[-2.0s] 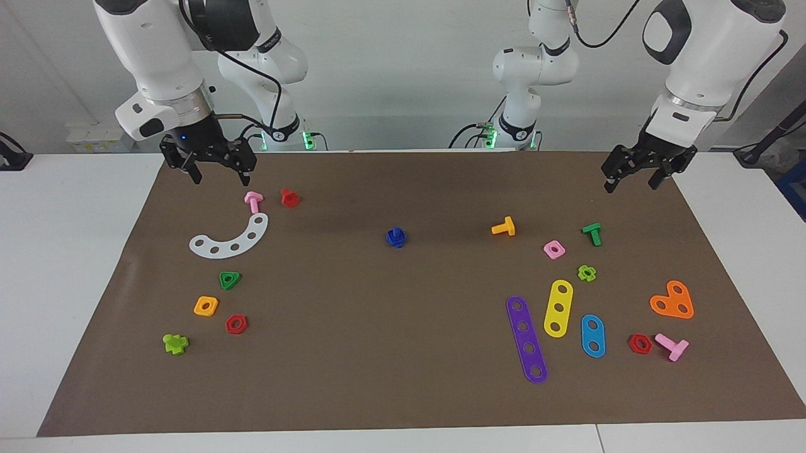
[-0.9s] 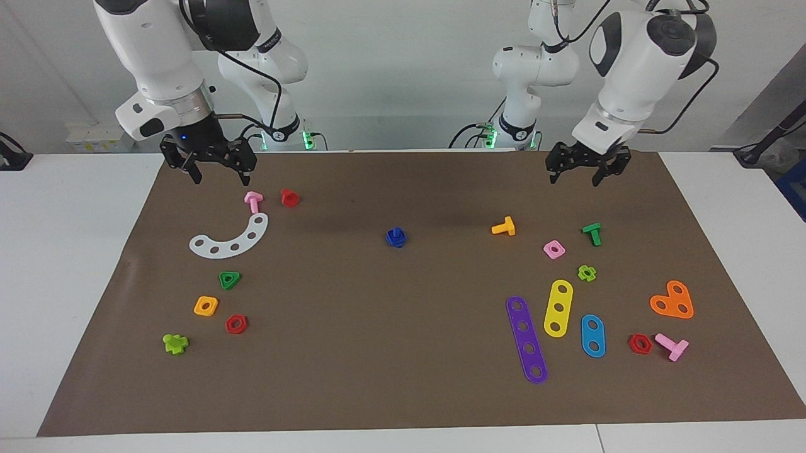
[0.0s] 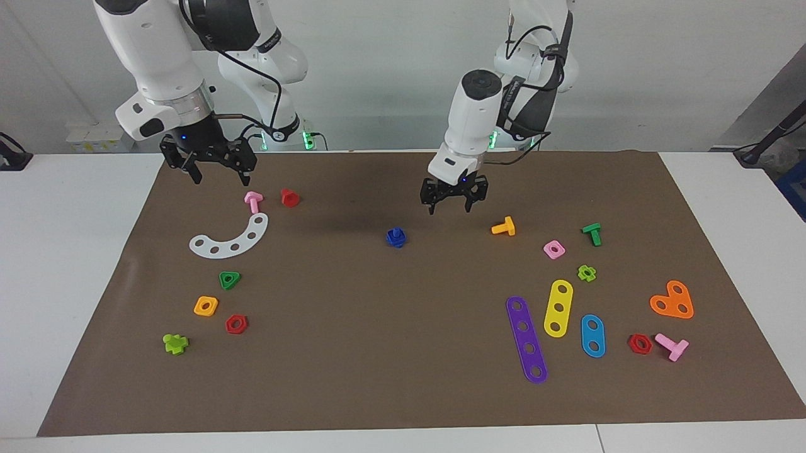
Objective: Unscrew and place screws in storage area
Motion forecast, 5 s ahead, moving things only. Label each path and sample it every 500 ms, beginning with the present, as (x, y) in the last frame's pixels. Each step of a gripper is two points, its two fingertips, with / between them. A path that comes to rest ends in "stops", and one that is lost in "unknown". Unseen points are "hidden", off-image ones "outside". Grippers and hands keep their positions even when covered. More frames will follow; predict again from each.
blue square nut: (395, 235) (395, 235) (395, 235) (397, 235) (406, 237) (428, 246) (461, 254) (505, 264) stops
robot's left gripper: (417, 226)/(449, 222) (393, 245)/(422, 239) (385, 241)/(411, 234) (388, 238)/(404, 234) (393, 236)/(408, 231) (433, 253)/(447, 246) (475, 260)/(491, 256) (501, 265)/(517, 265) (504, 259)/(536, 260) (562, 206)/(597, 207) (601, 171)/(639, 170)
robot's right gripper: (200, 180)/(245, 182) (200, 180)/(245, 182) (200, 180)/(245, 182) (200, 180)/(245, 182) (200, 180)/(245, 182) (200, 180)/(245, 182) (224, 189)/(267, 189) (298, 207)/(337, 207) (359, 233)/(395, 231) (385, 243)/(417, 241) (391, 242)/(418, 240)

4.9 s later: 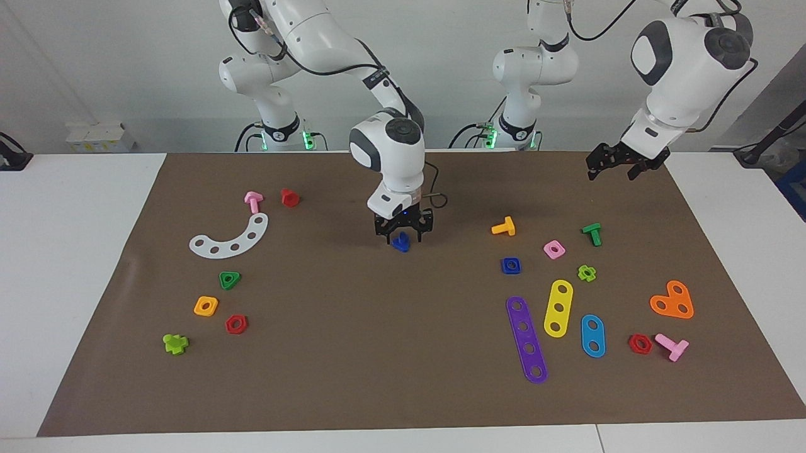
blue screw: (401, 242) (401, 242) (391, 243) (351, 253) (300, 269) (274, 279) stops
robot's left gripper: (593, 176)/(630, 175) (619, 175)/(660, 173) (618, 179)/(660, 177) (618, 179)/(660, 177) (619, 179)/(660, 177) (622, 179)/(662, 177) (628, 178)/(669, 176) (626, 183)/(667, 181) stops
robot's right gripper: (389, 243)/(418, 241) (394, 243)/(414, 241) (392, 244)/(399, 243) (328, 259)/(335, 258) (283, 270)/(290, 269) (268, 279)/(275, 279) (251, 274)/(281, 274) (220, 238)/(260, 240) (198, 197)/(243, 201) (197, 177)/(241, 181) (200, 176)/(244, 179)

